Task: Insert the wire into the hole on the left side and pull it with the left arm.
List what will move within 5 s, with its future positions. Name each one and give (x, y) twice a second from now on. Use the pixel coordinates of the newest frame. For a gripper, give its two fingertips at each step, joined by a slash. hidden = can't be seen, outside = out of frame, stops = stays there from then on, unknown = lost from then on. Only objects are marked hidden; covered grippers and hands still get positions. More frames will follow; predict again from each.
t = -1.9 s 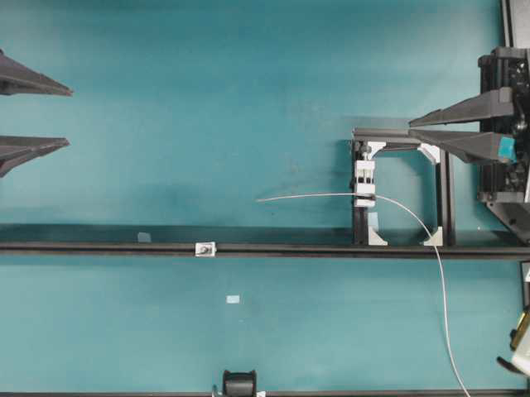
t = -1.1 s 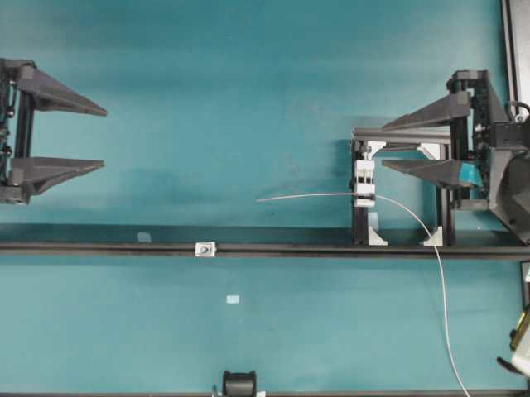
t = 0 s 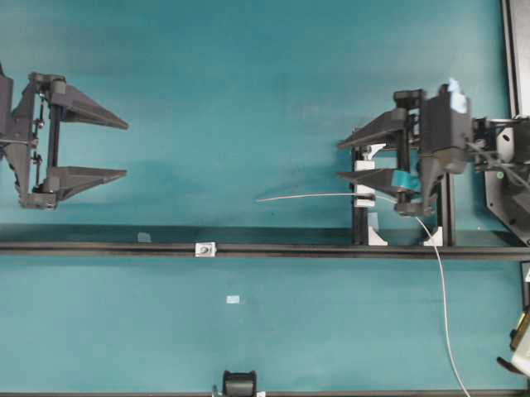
thin white wire: (421, 223) (421, 223) (421, 223) (421, 223) (421, 223) (421, 223) (421, 222) (420, 222) (413, 227) (420, 236) (413, 245)
robot's left gripper: (129, 130)/(126, 178) (139, 134)/(137, 181) (142, 134)/(140, 181) (141, 135)/(140, 181) (142, 135)/(141, 182) (143, 136)/(142, 182) (143, 136)/(142, 182) (145, 134)/(144, 180) (150, 132)/(149, 179) (152, 135)/(151, 181) (150, 164)/(145, 210)
robot's right gripper: (344, 180)/(345, 145) (317, 192)/(320, 158) (307, 197)/(311, 165) (302, 206)/(306, 174) (297, 207)/(301, 176) (299, 192)/(299, 190) (300, 192)/(300, 190) (307, 184)/(307, 182) (332, 174)/(332, 172) (345, 184)/(345, 182) (327, 215)/(327, 214)

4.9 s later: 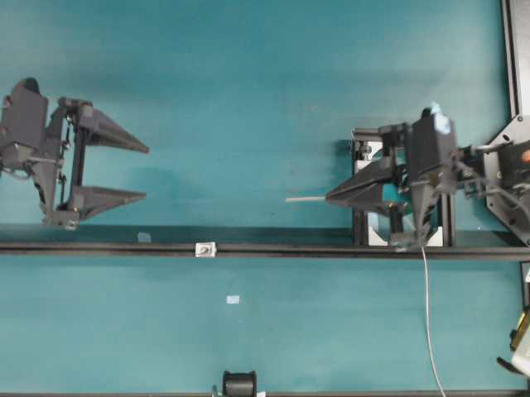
thin white wire: (419, 240) (396, 261) (374, 277) (373, 278) (373, 280) (373, 282) (371, 282) (365, 284) (359, 286) (352, 286) (345, 287)
robot's left gripper: (148, 155)/(144, 201) (156, 188)/(147, 233) (170, 198)/(162, 241) (171, 202)/(162, 245) (173, 203)/(164, 246) (175, 204)/(165, 247) (176, 204)/(167, 247) (179, 205)/(169, 248) (179, 205)/(169, 248) (178, 210)/(167, 254) (180, 219)/(168, 262)
robot's right gripper: (334, 203)/(334, 201) (310, 238)/(310, 237) (294, 254)/(295, 253) (291, 251)/(291, 250) (289, 252)/(290, 251) (287, 256)/(287, 255) (286, 255)/(287, 253) (284, 258)/(284, 257) (277, 258)/(277, 257) (268, 257)/(268, 256) (265, 258)/(265, 257)

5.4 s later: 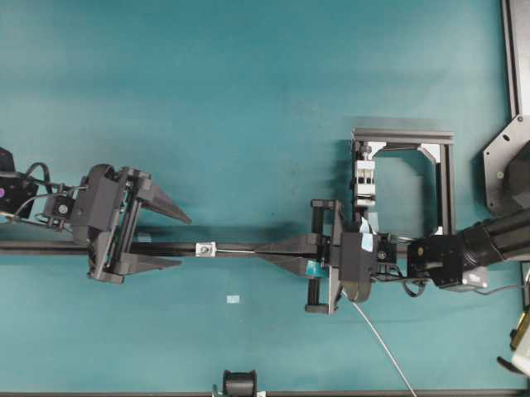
thin white wire: (339, 287) (335, 287) (330, 287) (324, 288) (318, 289) (314, 289) stops
robot's right gripper: (262, 258)/(263, 257) (260, 258)/(260, 257) (252, 257)/(252, 256) (241, 259)/(241, 257) (232, 259)/(233, 258) (228, 259)/(228, 257) (226, 259)/(226, 257) (229, 258)/(229, 257) (228, 258)/(228, 257) (224, 257)/(224, 255) (224, 257)/(224, 256)

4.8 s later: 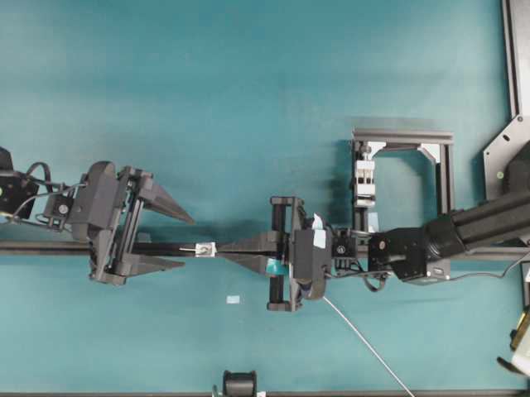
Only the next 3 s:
thin white wire: (313, 289) (313, 289) (313, 288) (313, 288) (303, 291) (292, 291) (287, 289)
robot's left gripper: (192, 224)/(181, 267) (186, 243)/(185, 249) (186, 246)/(186, 246) (186, 246)/(186, 246) (175, 244)/(175, 244) (131, 243)/(131, 243) (109, 237)/(109, 237)
robot's right gripper: (224, 257)/(224, 255) (224, 257)/(224, 256) (225, 258)/(225, 257) (227, 263)/(227, 252) (236, 277)/(238, 233) (241, 276)/(243, 232) (242, 276)/(244, 232)

